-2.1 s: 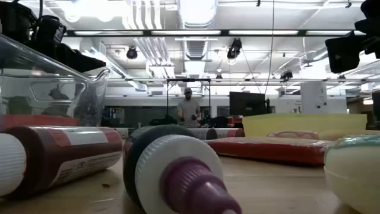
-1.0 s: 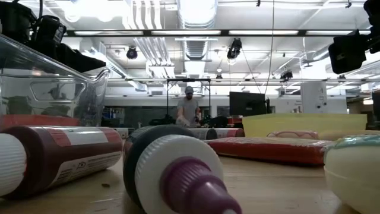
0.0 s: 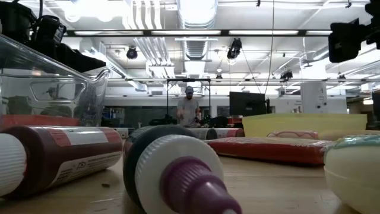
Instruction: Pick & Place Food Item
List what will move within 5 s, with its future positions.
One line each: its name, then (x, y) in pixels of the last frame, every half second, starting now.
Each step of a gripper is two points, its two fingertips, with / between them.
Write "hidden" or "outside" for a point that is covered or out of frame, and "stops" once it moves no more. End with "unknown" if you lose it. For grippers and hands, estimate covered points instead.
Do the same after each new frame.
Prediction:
robot's right gripper: (370, 5)/(333, 25) outside/(332, 5) outside/(332, 5) outside/(315, 8) outside (252, 25)/(257, 37) (226, 60)/(235, 66) (217, 88)/(227, 89) (214, 115)/(224, 115) (208, 130)/(218, 129) (209, 143)/(220, 141)

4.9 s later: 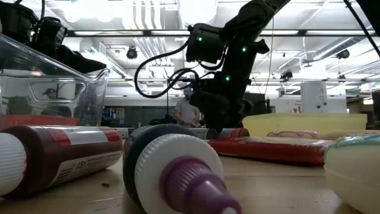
small red-labeled bottle: (231, 134) (232, 134) (233, 133) (232, 94) (273, 62) (279, 91) (286, 107) (283, 120) hidden hidden hidden
robot's right gripper: (209, 143)/(220, 141) (211, 143)/(220, 141) (213, 143)/(220, 141) (218, 94)/(225, 94) (261, 67)/(270, 68) (267, 96)/(276, 96) (271, 110)/(280, 111) (263, 128)/(273, 128) (258, 127)/(272, 128) (258, 123)/(273, 124) (246, 75)/(257, 80)

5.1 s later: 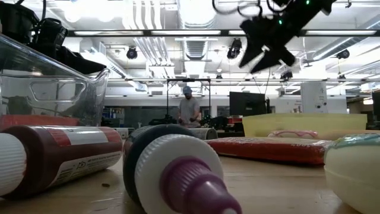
black bottle with gray label: (198, 134) (198, 134) (198, 134) (198, 134) (198, 134) (199, 134) (201, 134) (201, 128) (202, 105) (224, 91) (256, 82)
robot's right gripper: (238, 65)/(248, 71) (203, 65)/(212, 70) (180, 88)/(190, 91) (175, 119)/(185, 119) (171, 135)/(182, 135) (171, 141)/(181, 140) (176, 143)/(183, 142) (176, 143)/(183, 142) (175, 118)/(183, 117) (207, 70)/(214, 70) (255, 57)/(263, 57)

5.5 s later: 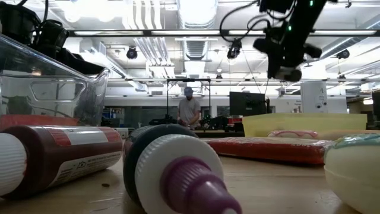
black bottle with gray label: (286, 74) (290, 104) (293, 113) hidden hidden hidden hidden hidden hidden hidden hidden
robot's right gripper: (270, 80)/(279, 80) (273, 106)/(283, 107) (277, 121)/(286, 122) (281, 128)/(291, 130) (280, 129)/(293, 131) (278, 128)/(292, 131) (255, 102)/(267, 105) (216, 67)/(219, 71) (177, 77)/(178, 81) (154, 95)/(154, 101) (150, 87)/(151, 94)

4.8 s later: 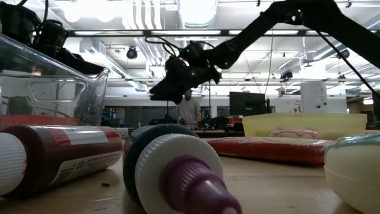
robot's left gripper: (106, 70)/(103, 70) (106, 70)/(103, 70) (107, 71)/(103, 71) (107, 73)/(103, 73) (107, 74)/(103, 74) (107, 74)/(103, 74) (107, 74)/(104, 74) (103, 82)/(104, 77) (106, 91)/(111, 87) (100, 92)/(107, 92) (102, 113)/(109, 115)
robot's right gripper: (151, 90)/(151, 96) (156, 87)/(157, 93) (161, 80)/(162, 83) (187, 78)/(189, 81) (197, 69)/(198, 71) stops

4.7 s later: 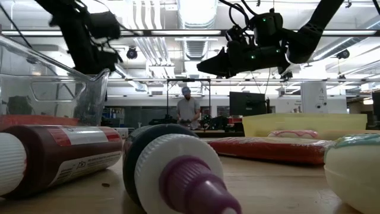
dark bottle with white label: (119, 133) (119, 133) (119, 133) (120, 133) (121, 133) (122, 133) (125, 125) (135, 108) (150, 82) (170, 61) (184, 59)
robot's left gripper: (96, 101)/(105, 104) (104, 116)/(112, 119) (103, 129)/(110, 132) (105, 132)/(112, 134) (104, 134)/(110, 134) (106, 134)/(109, 134) (107, 133)/(110, 133) (115, 118)/(118, 117) (138, 85)/(140, 82) (161, 70)/(163, 68) (173, 72)/(174, 71)

